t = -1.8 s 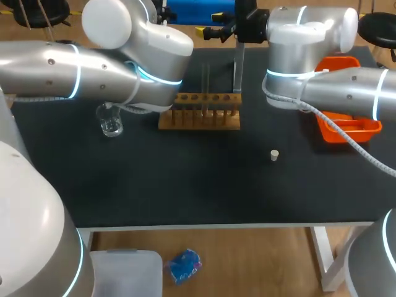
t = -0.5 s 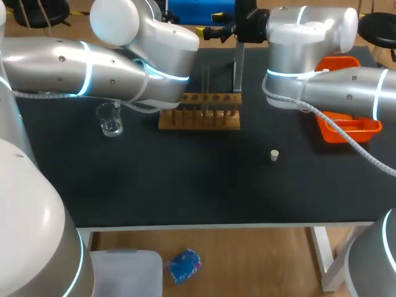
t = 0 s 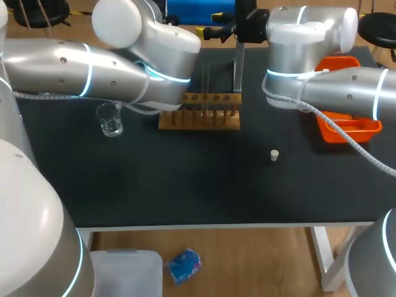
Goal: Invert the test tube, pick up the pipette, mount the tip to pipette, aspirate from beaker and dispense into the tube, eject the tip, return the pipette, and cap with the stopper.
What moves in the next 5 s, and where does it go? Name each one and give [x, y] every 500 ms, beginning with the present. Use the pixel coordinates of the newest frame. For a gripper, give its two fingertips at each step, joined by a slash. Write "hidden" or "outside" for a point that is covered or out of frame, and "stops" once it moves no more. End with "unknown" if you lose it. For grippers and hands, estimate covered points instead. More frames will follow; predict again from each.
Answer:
robot's left gripper: [153, 16]/[172, 18] [152, 18]/[180, 20] [156, 27]/[184, 32] [164, 36]/[189, 47] [173, 47]/[191, 64] [175, 48]/[187, 66] [183, 47]/[191, 65] [190, 54]/[198, 72] stops
robot's right gripper: [195, 30]/[209, 18] [195, 30]/[209, 18] [195, 30]/[209, 18] [199, 30]/[211, 17] [222, 43]/[232, 26] [227, 45]/[236, 29] [253, 71]/[261, 54] [271, 103]/[278, 83] [279, 106]/[286, 86] [281, 118]/[290, 97] [287, 145]/[299, 124]

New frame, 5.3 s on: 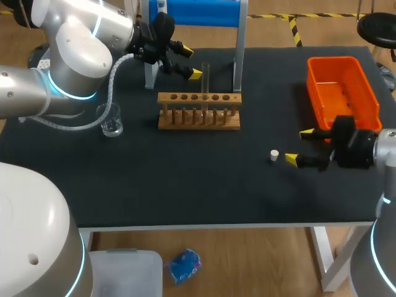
small white stopper: [274, 155] [274, 155] [274, 155] [274, 155] [274, 155] [274, 155] [274, 155] [274, 152] [272, 145] [268, 109] [249, 79]
robot's right gripper: [285, 155]/[297, 136] [279, 160]/[290, 146] [273, 160]/[281, 151] [270, 158]/[277, 149] [268, 155]/[275, 148] [266, 155]/[272, 148] [267, 154]/[272, 149] [269, 154]/[272, 151] [267, 144]/[270, 141] [264, 107]/[265, 103] [243, 78]/[244, 74]

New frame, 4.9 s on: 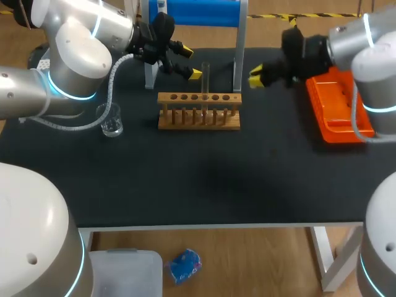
small white stopper: [254, 82] [230, 68] [223, 66] [217, 65] [210, 63] [207, 61] [206, 60] [206, 60] [206, 61] [206, 63] [207, 65]
robot's right gripper: [248, 82]/[249, 77] [224, 68]/[225, 63] [216, 64]/[216, 60] [213, 65]/[213, 61] [205, 63]/[206, 59] [202, 61]/[202, 57] [201, 62]/[201, 58] [201, 59]/[201, 55] [201, 62]/[201, 59] [202, 65]/[202, 61] [202, 67]/[202, 63]

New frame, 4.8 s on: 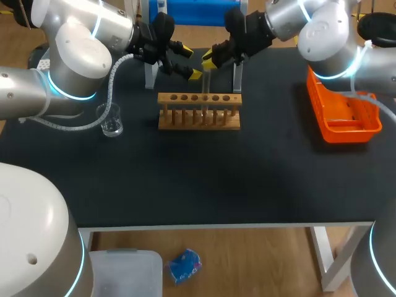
robot's right gripper: [202, 67]/[202, 63] [203, 68]/[203, 64] [203, 75]/[204, 68] [204, 81]/[206, 61] [207, 69]/[208, 49] [206, 59]/[206, 54] [202, 57]/[202, 57] [198, 58]/[198, 58] [197, 59]/[197, 59] [197, 60]/[197, 60] [198, 54]/[198, 52]

